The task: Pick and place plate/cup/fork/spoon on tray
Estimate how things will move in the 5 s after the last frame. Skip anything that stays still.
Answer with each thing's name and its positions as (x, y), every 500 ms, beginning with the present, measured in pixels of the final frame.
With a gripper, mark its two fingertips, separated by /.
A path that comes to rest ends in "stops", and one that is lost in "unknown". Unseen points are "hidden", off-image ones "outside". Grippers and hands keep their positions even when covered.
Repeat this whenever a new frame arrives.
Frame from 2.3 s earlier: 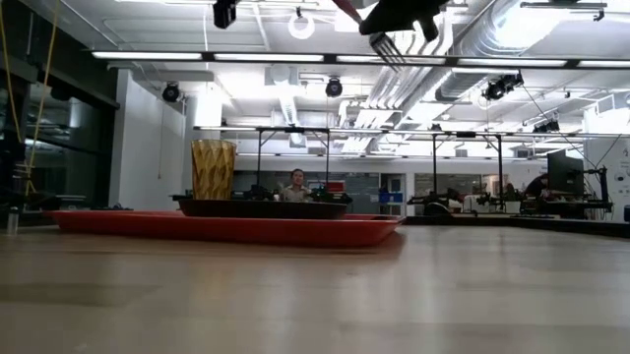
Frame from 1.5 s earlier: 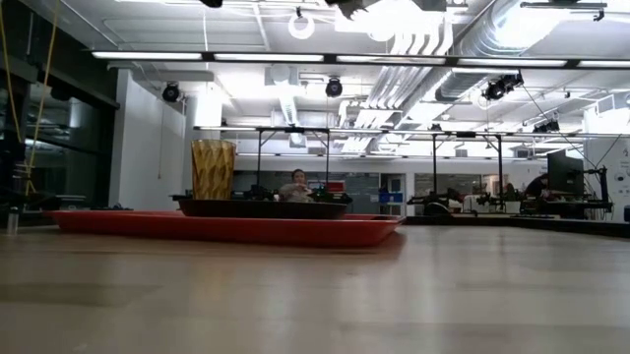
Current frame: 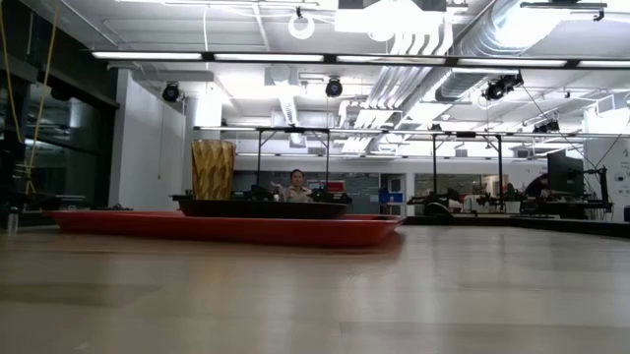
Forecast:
robot's left gripper: outside outside outside outside outside outside outside outside outside outside (255, 4)/(255, 1)
robot's right gripper: outside outside outside outside outside outside outside (358, 20)/(363, 36) outside/(321, 24) outside/(301, 4) outside

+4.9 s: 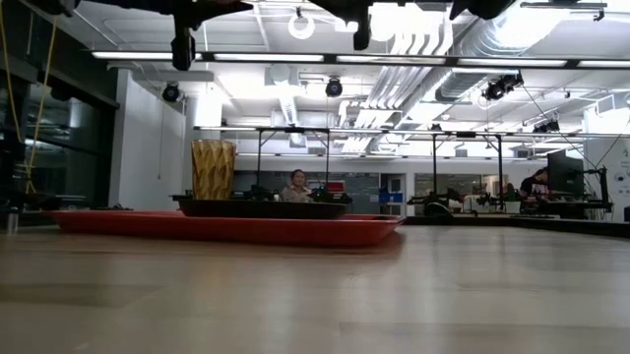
fork with pink handle: hidden hidden hidden hidden hidden (236, 1) hidden (238, 1) (251, 6) (271, 13) (292, 21)
robot's left gripper: (253, 4)/(253, 2) outside outside outside outside (257, 2)/outside (257, 4)/(257, 1) (255, 2)/outside (244, 10)/outside outside outside
robot's right gripper: outside outside outside/(302, 1) outside/(302, 2) outside/(307, 13) outside/(276, 2) outside outside outside (319, 21)/(319, 21) (315, 23)/(315, 23)

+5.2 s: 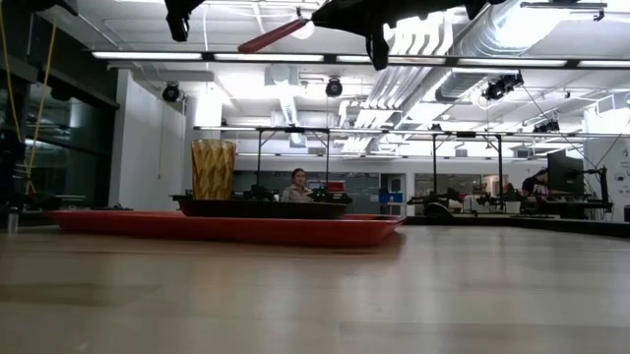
fork with pink handle: (300, 24) (300, 24) (300, 24) (272, 48) (200, 101) (308, 113) (355, 165) (355, 194) (355, 196) stops
robot's right gripper: (314, 19)/(314, 19) (314, 18)/(314, 18) (314, 18)/(314, 18) (296, 39)/(296, 39) (199, 87)/(199, 87) (307, 101)/(307, 101) (364, 147)/(364, 147) (364, 187)/(364, 187) stops

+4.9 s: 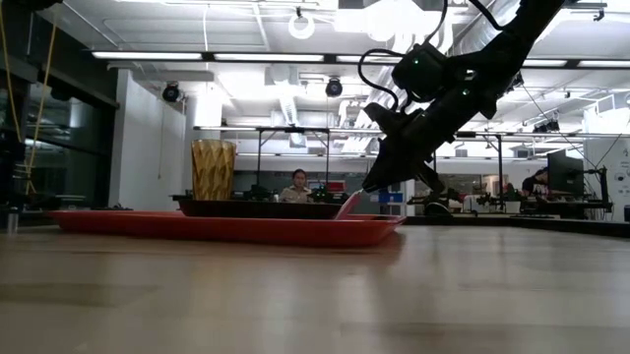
fork with pink handle: (356, 197) (351, 209) (346, 215) (343, 218) stops
robot's right gripper: (366, 189)/(366, 189) (367, 204)/(370, 206) (357, 206)/(365, 213) (354, 200)/(362, 206) (365, 186)/(372, 190) (400, 102)/(404, 111) outside/(392, 6) outside outside stops

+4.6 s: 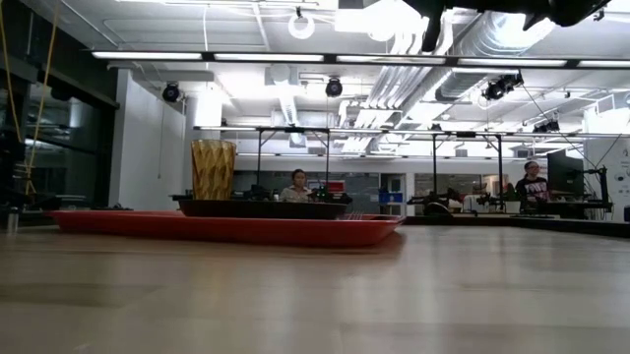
robot's left gripper: outside outside outside outside (170, 18)/(170, 18) (148, 62)/(148, 62) (139, 99)/(139, 99) stops
robot's right gripper: outside outside outside outside outside outside outside outside outside outside (503, 22)/(503, 22)

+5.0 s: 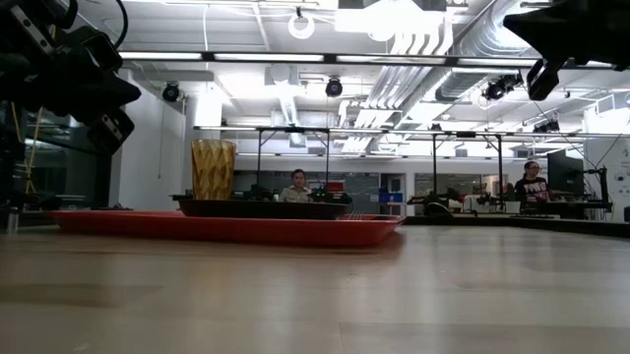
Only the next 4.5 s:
robot's right gripper: (503, 22)/(503, 22) (497, 57)/(497, 57) (505, 80)/(505, 80) stops

